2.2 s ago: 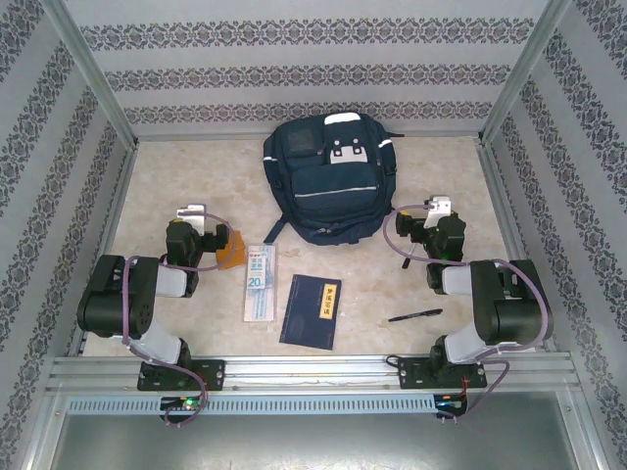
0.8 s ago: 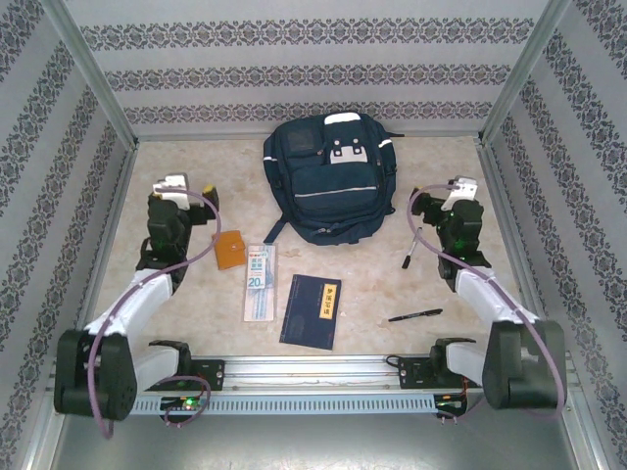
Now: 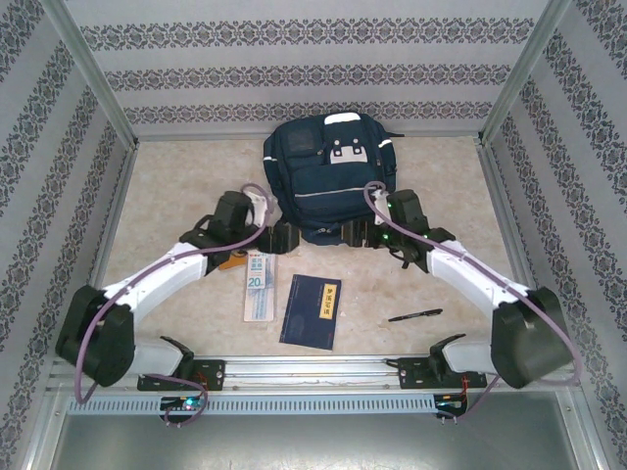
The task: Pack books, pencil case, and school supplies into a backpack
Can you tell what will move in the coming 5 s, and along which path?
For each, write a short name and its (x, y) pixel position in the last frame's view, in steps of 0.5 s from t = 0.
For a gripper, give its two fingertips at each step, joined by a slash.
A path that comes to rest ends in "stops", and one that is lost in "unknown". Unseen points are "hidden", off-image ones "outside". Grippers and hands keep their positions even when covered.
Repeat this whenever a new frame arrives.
left gripper: (299, 231)/(298, 239) (313, 231)/(311, 239) (315, 228)/(313, 236) (309, 230)/(307, 238) (306, 230)/(306, 240) (304, 231)/(307, 242) (305, 232)/(309, 242) (312, 233)/(312, 238) (306, 226)/(304, 230) (279, 207)/(277, 211) (262, 188)/(260, 192)
right gripper: (342, 229)/(343, 238) (327, 222)/(330, 232) (322, 224)/(327, 234) (325, 235)/(331, 242) (327, 235)/(332, 241) (328, 235)/(333, 240) (329, 235)/(333, 239) (329, 235)/(333, 239) (331, 233)/(335, 237) stops

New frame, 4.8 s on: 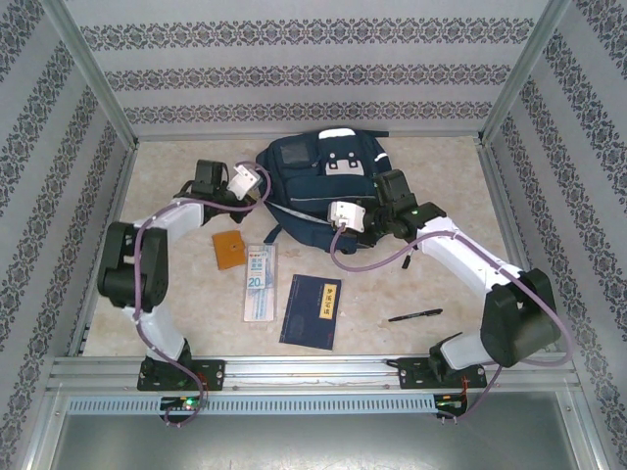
left gripper: (261, 194)/(259, 198) (268, 188)/(266, 192) (292, 212)/(290, 220) (314, 227)/(311, 246) (318, 234)/(315, 240) (318, 235)/(316, 239) (318, 235)/(316, 239) (318, 235)/(316, 239) (318, 230)/(315, 239) (317, 211)/(308, 243) (321, 210)/(315, 241)
right gripper: (333, 226)/(337, 230) (332, 233)/(336, 237) (335, 239)/(339, 243) (339, 241)/(343, 247) (339, 241)/(345, 256) (345, 240)/(351, 255) (341, 240)/(344, 252) (351, 236)/(352, 243) (377, 235)/(379, 241) (363, 230)/(366, 238) (358, 227)/(361, 235)

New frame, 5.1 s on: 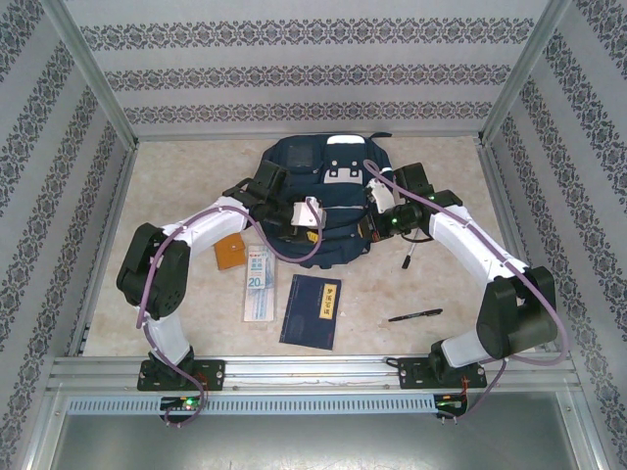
left gripper: (322, 211)/(317, 240) (327, 215)/(320, 245) (328, 225)/(325, 231) (328, 214)/(325, 220) (328, 212)/(325, 218) (328, 212)/(325, 218) (328, 212)/(325, 218) (328, 213)/(325, 219) (327, 215)/(324, 221) (327, 211)/(324, 217) (330, 199)/(327, 205)
right gripper: (358, 226)/(361, 234) (357, 226)/(360, 234) (367, 222)/(370, 231) (390, 209)/(391, 223) (365, 227)/(369, 238) (363, 230)/(367, 241) (360, 233)/(365, 244) (365, 228)/(369, 234) (382, 217)/(386, 222) (399, 202)/(400, 208) (423, 191)/(421, 202)

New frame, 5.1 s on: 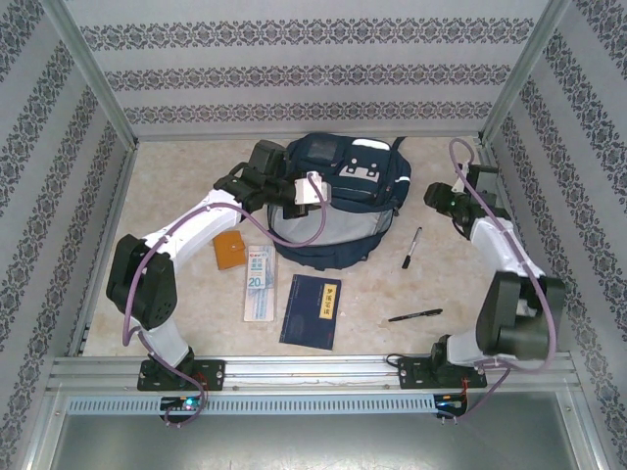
navy blue backpack: (336, 199) (336, 198) (342, 189) stops
dark blue book with yellow label: (311, 311) (311, 311) (311, 311) (310, 311) (312, 310) (313, 309) (311, 308) (312, 284) (313, 238) (315, 202) (313, 197)
left gripper: (330, 197)/(327, 203) (335, 183)/(332, 189) (341, 178)/(338, 184) (323, 194)/(320, 206) (297, 255)/(284, 271) (305, 289)/(284, 296) (311, 292)/(292, 296) (309, 266)/(299, 270) (306, 220)/(303, 224) (303, 187)/(300, 191) (298, 186)/(296, 190)
right gripper: (428, 189)/(425, 201) (401, 235)/(396, 247) (343, 281)/(340, 298) (331, 292)/(330, 307) (335, 296)/(335, 308) (337, 298)/(336, 308) (334, 297)/(333, 308) (333, 282)/(338, 292) (329, 261)/(341, 274) (328, 242)/(337, 260) (330, 222)/(332, 246)

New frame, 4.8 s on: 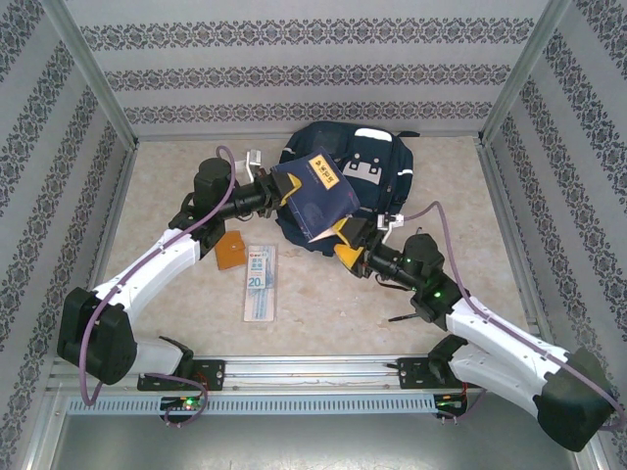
dark blue book with yellow label: (315, 195) (310, 201) (314, 203) (315, 211) (349, 199) (420, 211) (416, 218) (417, 222) (407, 232) (378, 247) (370, 234)
left gripper: (300, 183)/(298, 187) (296, 190)/(294, 194) (300, 193)/(298, 196) (301, 201)/(299, 205) (312, 182)/(312, 197) (348, 225)/(333, 247) (354, 211)/(343, 226) (357, 205)/(349, 217) (360, 203)/(356, 209) (365, 178)/(360, 184) (369, 169)/(358, 184)
right gripper: (332, 227)/(335, 249) (327, 214)/(327, 241) (325, 213)/(325, 238) (332, 209)/(334, 216) (363, 203)/(365, 210) (429, 215)/(431, 222) (426, 221)/(428, 228) (427, 224)/(429, 230) (419, 233)/(421, 240) (396, 246)/(398, 252) (389, 233)/(391, 239)

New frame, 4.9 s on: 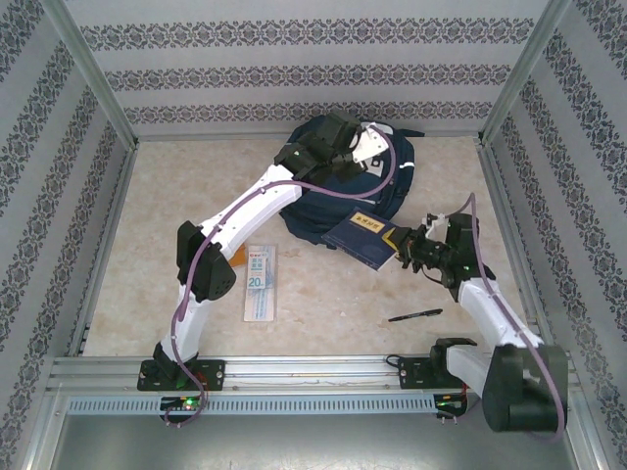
navy blue backpack: (346, 179) (346, 180) (346, 180) (346, 180) (355, 180) (354, 183) (347, 187) (338, 189) (330, 193) (323, 195) (308, 191)
dark blue book with yellow label: (363, 238) (398, 220) (402, 221) (399, 227) (399, 228) (385, 234) (370, 233) (355, 230) (342, 223) (338, 202) hidden
left gripper: (372, 166)/(363, 178) (354, 180)/(334, 205) (331, 173)/(325, 190) (321, 184)/(315, 199) (318, 188)/(313, 198) (312, 189)/(310, 194) (308, 186)/(307, 191) stops
right gripper: (383, 236)/(385, 242) (414, 222)/(416, 228) (417, 222)/(419, 228) (416, 228)/(418, 234) (415, 229)/(417, 235) (404, 231)/(406, 237) (389, 229)/(391, 235) (374, 225)/(376, 230) (360, 218)/(362, 224) (349, 204)/(351, 211) (336, 203)/(339, 211)

